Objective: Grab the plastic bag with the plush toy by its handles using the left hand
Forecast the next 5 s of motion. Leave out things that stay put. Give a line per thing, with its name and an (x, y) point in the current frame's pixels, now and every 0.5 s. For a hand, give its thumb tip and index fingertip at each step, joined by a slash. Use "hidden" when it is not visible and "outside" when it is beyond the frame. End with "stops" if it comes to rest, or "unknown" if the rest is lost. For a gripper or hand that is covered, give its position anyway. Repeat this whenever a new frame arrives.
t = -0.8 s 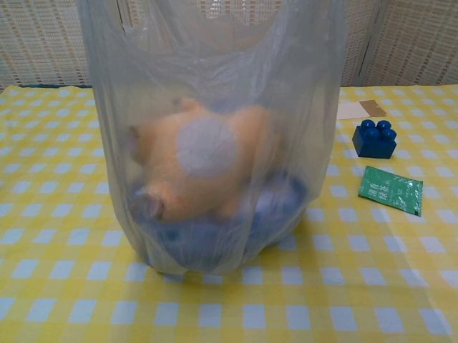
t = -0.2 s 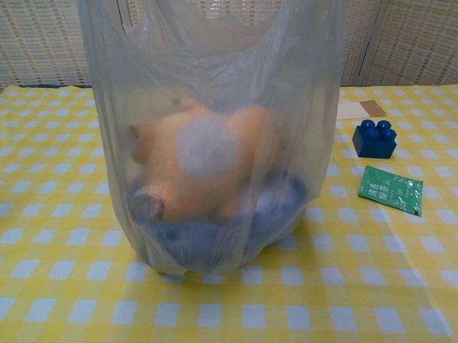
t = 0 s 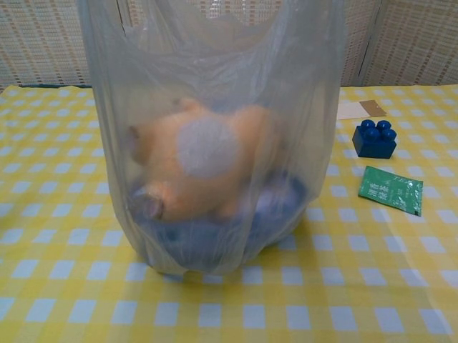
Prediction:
translucent plastic bag with plush toy: (213, 132) (213, 132) (213, 132) (213, 132) (212, 132) (210, 132) (207, 132) (209, 133) (212, 136) (217, 141) (219, 141)
black five-fingered robot left hand: outside outside outside (1, 87)/(79, 6) (20, 89)/(99, 0) (54, 94)/(125, 0) (74, 102)/(152, 0) (103, 108)/(190, 0) (144, 102)/(237, 2) (190, 76)/(290, 4) (242, 46)/(333, 11)

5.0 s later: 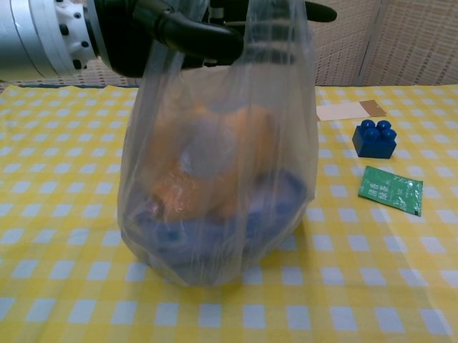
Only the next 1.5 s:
translucent plastic bag with plush toy: (219, 141) (223, 138) (219, 134) (212, 132)
black five-fingered robot left hand: (242, 46)/(333, 11) (256, 13)/(346, 3) (248, 0)/(321, 0) (218, 0)/(266, 0)

